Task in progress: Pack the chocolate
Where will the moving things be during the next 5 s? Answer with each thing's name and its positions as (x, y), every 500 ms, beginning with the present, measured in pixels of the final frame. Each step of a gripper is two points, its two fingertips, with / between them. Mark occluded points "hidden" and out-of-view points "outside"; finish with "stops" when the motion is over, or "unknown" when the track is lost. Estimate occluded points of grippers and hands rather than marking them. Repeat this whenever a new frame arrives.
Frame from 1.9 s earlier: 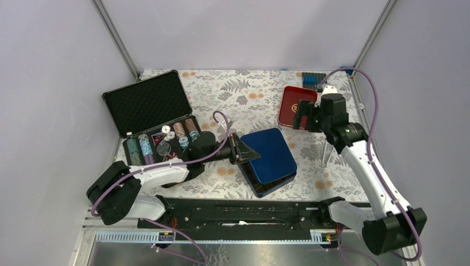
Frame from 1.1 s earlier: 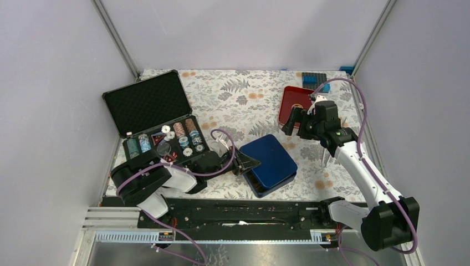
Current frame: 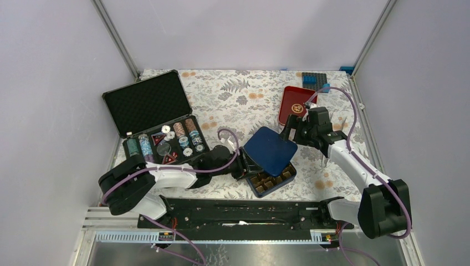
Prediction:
blue tin lid: (270, 151) (272, 151) (268, 151) (268, 151) (268, 156) (266, 160) (266, 163) (266, 164) (269, 166) (273, 167) (273, 167)
robot's left gripper: (256, 173)/(263, 169) (252, 161)/(264, 156) (239, 144)/(252, 136) (240, 148)/(253, 140) (241, 148)/(254, 141) (240, 151)/(253, 143) (239, 156)/(252, 148) (237, 153)/(253, 149) (242, 156)/(258, 154) stops
robot's right gripper: (280, 136)/(298, 140) (278, 130)/(296, 133) (272, 129)/(288, 132) (273, 138)/(289, 140) (274, 146)/(290, 148) (275, 153)/(290, 155) (276, 156)/(291, 158) (281, 153)/(298, 155) (281, 153)/(298, 155) (286, 155)/(295, 157) (285, 152)/(300, 154)

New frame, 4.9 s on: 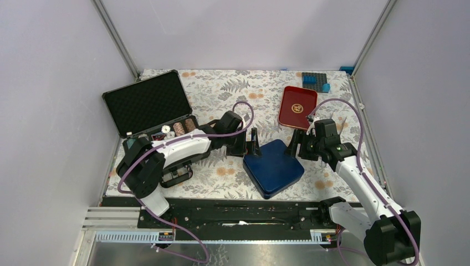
blue tin lid: (273, 167) (273, 167) (273, 167) (273, 165) (270, 157) (269, 156) (269, 157) (269, 157) (269, 157) (271, 162) (271, 165)
robot's left gripper: (244, 156)/(261, 155) (239, 158)/(256, 155) (246, 174)/(261, 170) (248, 175)/(260, 171) (243, 162)/(255, 158) (239, 160)/(252, 157) (238, 160)/(253, 156) (233, 162)/(248, 158) (231, 164)/(246, 160) stops
robot's right gripper: (285, 152)/(298, 154) (282, 150)/(299, 152) (280, 155)/(297, 157) (278, 159)/(294, 161) (274, 159)/(289, 163) (276, 157)/(292, 161) (279, 154)/(297, 156) (281, 130)/(299, 136) (275, 130)/(293, 138) (272, 138)/(290, 146) (272, 140)/(290, 147)

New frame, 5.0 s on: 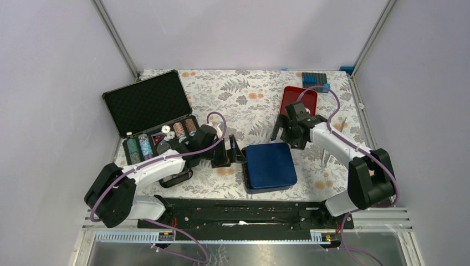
robot's left gripper: (231, 164)/(246, 160) (226, 166)/(242, 162) (221, 172)/(239, 169) (226, 171)/(243, 168) (225, 171)/(243, 169) (222, 170)/(240, 168) stops
robot's right gripper: (272, 139)/(291, 146) (296, 143)/(315, 151) (294, 157)/(314, 164) (292, 158)/(312, 164) (291, 158)/(311, 164) (289, 159)/(308, 165) (284, 158)/(303, 164) (278, 153)/(295, 158) (273, 156)/(289, 162) stops

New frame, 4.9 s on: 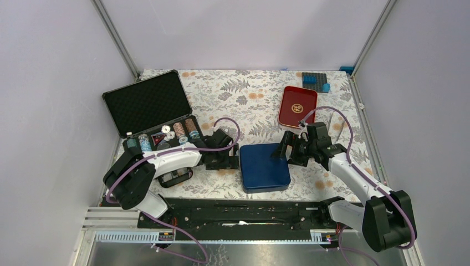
robot's left gripper: (219, 168)/(238, 168) (215, 158)/(235, 157) (239, 158)/(256, 158) (231, 167)/(249, 167) (244, 158)/(259, 159) (248, 175)/(257, 175) (249, 182)/(253, 182) (251, 176)/(252, 176) (249, 158)/(250, 158) (246, 142)/(249, 142) (246, 146)/(248, 146)
robot's right gripper: (272, 155)/(287, 161) (278, 146)/(296, 152) (277, 155)/(287, 157) (273, 161)/(279, 162) (276, 155)/(281, 156) (278, 161)/(283, 162) (281, 166)/(281, 166) (279, 163)/(279, 163) (276, 155)/(276, 155) (279, 136)/(279, 136) (280, 145)/(280, 145)

